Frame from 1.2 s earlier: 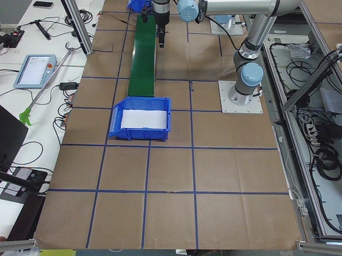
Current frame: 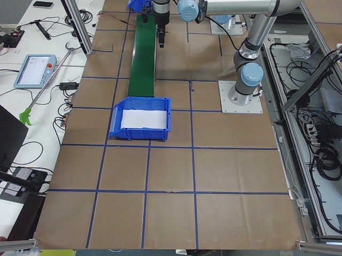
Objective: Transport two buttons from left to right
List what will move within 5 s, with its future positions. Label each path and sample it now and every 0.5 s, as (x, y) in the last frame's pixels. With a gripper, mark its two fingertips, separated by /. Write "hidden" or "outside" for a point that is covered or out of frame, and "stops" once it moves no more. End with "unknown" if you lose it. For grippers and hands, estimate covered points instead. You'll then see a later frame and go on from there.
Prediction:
robot's right gripper: outside (146, 0)/outside (144, 0)/outside outside outside outside outside outside stops

